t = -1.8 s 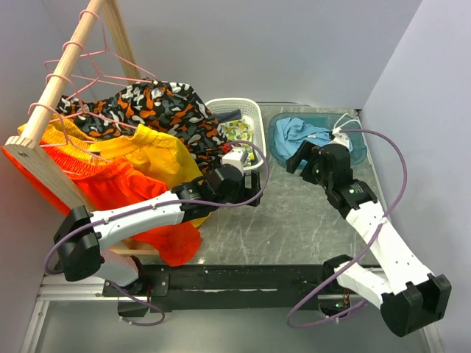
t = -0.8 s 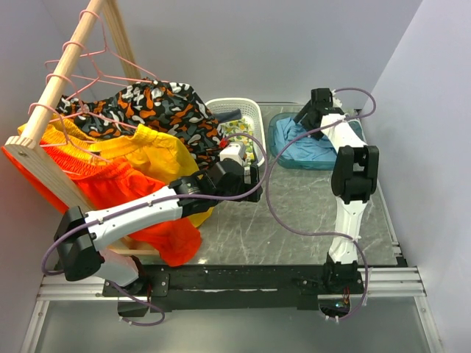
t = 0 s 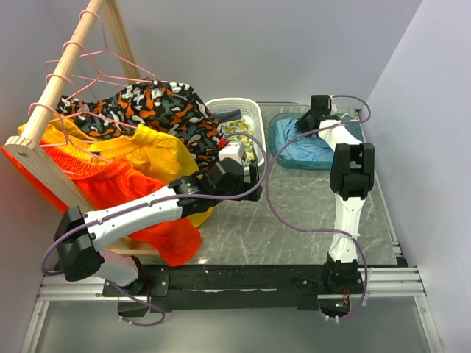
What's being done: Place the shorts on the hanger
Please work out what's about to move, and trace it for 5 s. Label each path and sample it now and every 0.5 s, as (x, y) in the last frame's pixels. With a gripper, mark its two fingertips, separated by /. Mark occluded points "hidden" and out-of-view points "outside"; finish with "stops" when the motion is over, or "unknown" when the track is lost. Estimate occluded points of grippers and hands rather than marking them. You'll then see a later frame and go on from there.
light blue shorts: (309, 140) (309, 131) (316, 130) (307, 164) (284, 198) (274, 206) (274, 206) (274, 199) (279, 186) (287, 183) (287, 203)
robot's left gripper: (235, 187)/(260, 189) (239, 180)/(263, 183) (274, 155)/(292, 162) (253, 156)/(271, 164) (226, 207)/(244, 210) (211, 197)/(226, 195) (210, 194)/(223, 192) (224, 184)/(224, 184) (238, 144)/(238, 144) (247, 145)/(247, 145) (254, 171)/(256, 172)
robot's right gripper: (297, 128)/(297, 128) (311, 102)/(311, 102) (336, 86)/(336, 86) (334, 98)/(334, 98) (271, 186)/(288, 191) (283, 195)/(294, 200) (280, 197)/(290, 201) (296, 186)/(296, 186) (334, 142)/(334, 142) (345, 125)/(345, 125) (325, 176)/(331, 179)

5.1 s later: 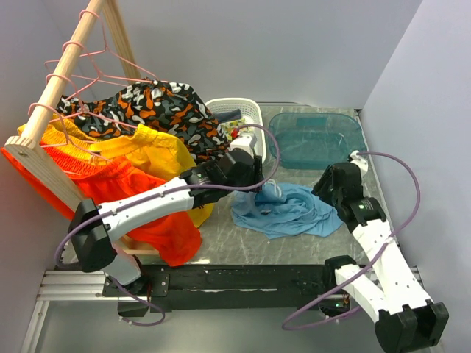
robot's left gripper: (247, 178)/(263, 180) (214, 79)/(236, 68) (170, 67)/(190, 50) (153, 52)/(172, 31) (146, 50)/(166, 31) (132, 51)/(151, 31) (125, 57)/(142, 39) (120, 61)/(135, 42) (117, 61)/(131, 43) (119, 58)/(131, 43) (124, 57)/(132, 48)
robot's right gripper: (316, 186)/(328, 193) (304, 177)/(322, 186) (280, 189)/(299, 194) (276, 193)/(295, 199) (271, 192)/(290, 196) (266, 195)/(285, 199) (262, 196)/(281, 198) (260, 197)/(280, 199) stops

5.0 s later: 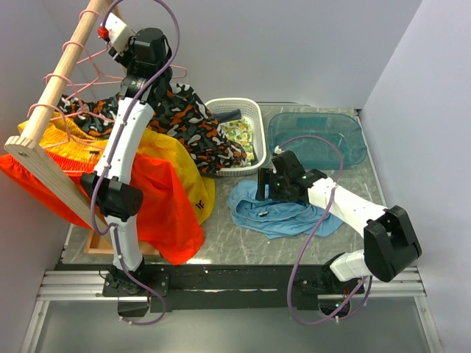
pink wire hanger: (113, 59) (101, 53) (106, 49) (123, 50) (161, 49) (210, 61) (238, 141) (236, 211) (244, 225) (253, 222) (253, 215)
robot's left gripper: (126, 56)/(132, 49) (127, 53)/(127, 52) (135, 51)/(135, 51) (151, 51)/(152, 50) (183, 50)/(184, 49) (234, 65)/(235, 65) (244, 149)/(244, 149) (233, 223)/(234, 223) (242, 236)/(242, 236) (253, 233)/(254, 233) (260, 225)/(260, 225)
robot's right gripper: (257, 198)/(277, 198) (257, 198)/(277, 199) (257, 199)/(277, 199) (257, 198)/(278, 198) (260, 197)/(281, 198) (266, 187)/(287, 190) (284, 184)/(302, 190) (301, 198)/(316, 209) (307, 202)/(318, 211) (310, 206)/(310, 206) (293, 179)/(293, 179)

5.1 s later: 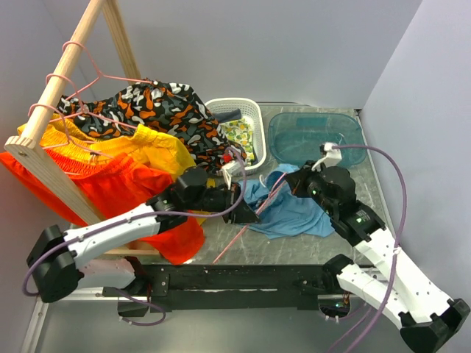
light blue shorts: (286, 206) (284, 193) (279, 180) (280, 176) (282, 173) (281, 170) (279, 166) (276, 162) (273, 160) (275, 167) (276, 183)
pink wire hanger: (252, 213) (252, 197) (257, 178) (261, 172) (264, 169) (268, 164) (273, 159) (272, 153) (271, 150) (272, 158) (271, 172)
robot's left gripper: (260, 221)/(260, 221) (259, 197)/(260, 197) (262, 185)/(262, 185) (266, 182)/(266, 182) (268, 180)/(268, 181) (272, 172)/(272, 173) (284, 165)/(284, 166) (280, 151)/(280, 151) (278, 150)/(278, 150) (282, 164)/(282, 164) (274, 171)/(274, 171)
robot's right gripper: (287, 175)/(287, 175) (276, 156)/(287, 153) (274, 173)/(284, 173) (258, 186)/(268, 190) (254, 184)/(264, 190) (261, 196)/(261, 196) (258, 214)/(258, 214) (258, 222)/(258, 222) (264, 220)/(264, 220) (280, 199)/(280, 199) (264, 199)/(279, 199)

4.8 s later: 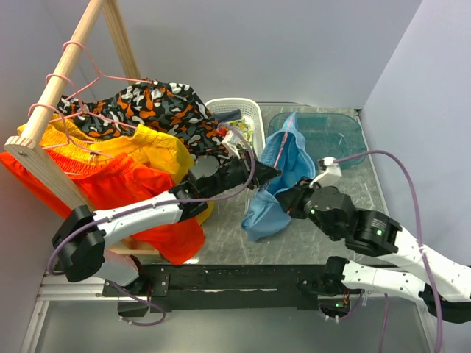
light blue shorts: (280, 179) (268, 189) (261, 193) (262, 195) (265, 189) (272, 154) (273, 131) (263, 110) (237, 102) (208, 96) (197, 95)
pink wire hanger: (274, 171) (264, 175) (261, 176) (266, 176) (273, 162) (273, 107) (271, 74) (260, 52) (226, 49) (189, 43) (172, 42)
robot's left gripper: (280, 172)/(281, 172) (265, 179)/(265, 179) (264, 179)/(264, 179) (270, 183)/(270, 183) (279, 169)/(279, 170) (284, 127)/(284, 127) (293, 80)/(294, 80) (283, 45)/(283, 44) (239, 36)/(239, 36) (209, 33)/(209, 32) (191, 32)/(191, 32)
robot's right gripper: (275, 194)/(279, 195) (282, 185)/(299, 187) (275, 176)/(286, 178) (298, 148)/(298, 148) (293, 133)/(311, 140) (329, 134)/(348, 145) (311, 165)/(328, 176) (310, 168)/(326, 179) (303, 166)/(320, 177) (300, 166)/(317, 176) (293, 164)/(311, 174)

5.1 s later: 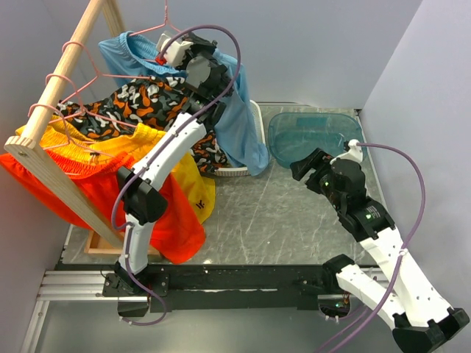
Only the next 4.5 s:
light blue shorts: (194, 95) (180, 90) (162, 88) (156, 91) (156, 95) stops
pink wire hanger: (168, 42) (147, 40) (130, 40) (120, 43) (116, 51) (116, 58) stops
robot's left gripper: (187, 32)/(187, 31) (166, 27)/(166, 26) (148, 26)/(148, 25) (139, 32)/(139, 31) (135, 42)/(135, 41) (132, 52)/(136, 31) (136, 59)/(145, 29) (152, 69)/(168, 44) (227, 144)/(253, 141) (231, 193)/(256, 199)
robot's right gripper: (292, 164)/(311, 174) (290, 162)/(309, 172) (286, 163)/(305, 172) (283, 165)/(302, 173) (280, 166)/(299, 174) (267, 168)/(287, 173) (231, 144)/(251, 145) (220, 141)/(239, 141) (266, 158)/(286, 161) (292, 178)/(311, 186)

